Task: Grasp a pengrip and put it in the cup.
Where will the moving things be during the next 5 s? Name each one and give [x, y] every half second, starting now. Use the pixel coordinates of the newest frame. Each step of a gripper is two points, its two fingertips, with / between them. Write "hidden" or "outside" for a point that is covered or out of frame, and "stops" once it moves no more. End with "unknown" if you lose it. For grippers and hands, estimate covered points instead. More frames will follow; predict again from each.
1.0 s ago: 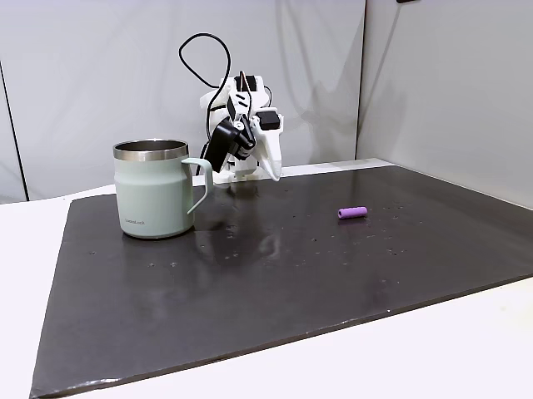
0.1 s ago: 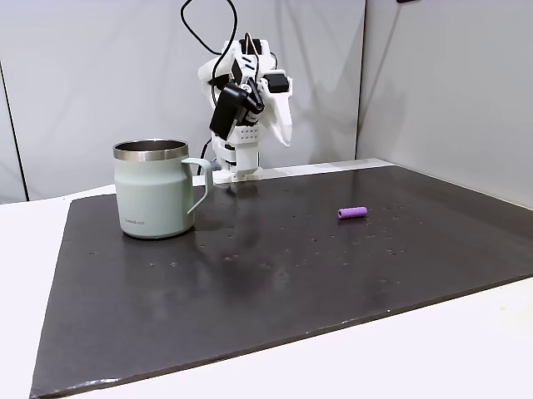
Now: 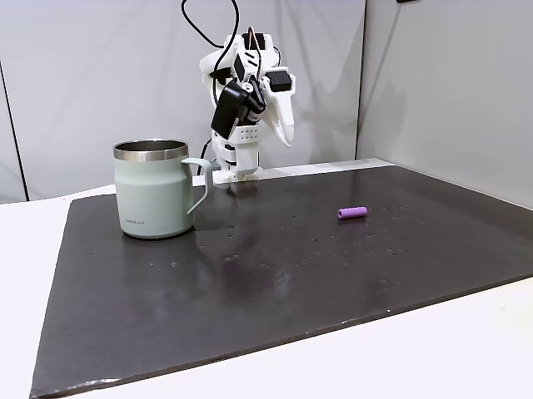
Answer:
purple pen grip: [352, 213] [352, 213] [352, 213] [352, 213] [352, 213] [348, 211] [320, 178] [233, 125] [162, 98] [132, 111] hidden
white robot gripper: [290, 146]/[287, 145] [304, 171]/[301, 170] [326, 175]/[324, 172] [342, 193]/[335, 188] [355, 208]/[344, 202] [354, 215]/[346, 210] [324, 183]/[319, 178] [237, 129]/[236, 124] [165, 102]/[167, 97] [136, 116]/[139, 110] [136, 120]/[141, 109]

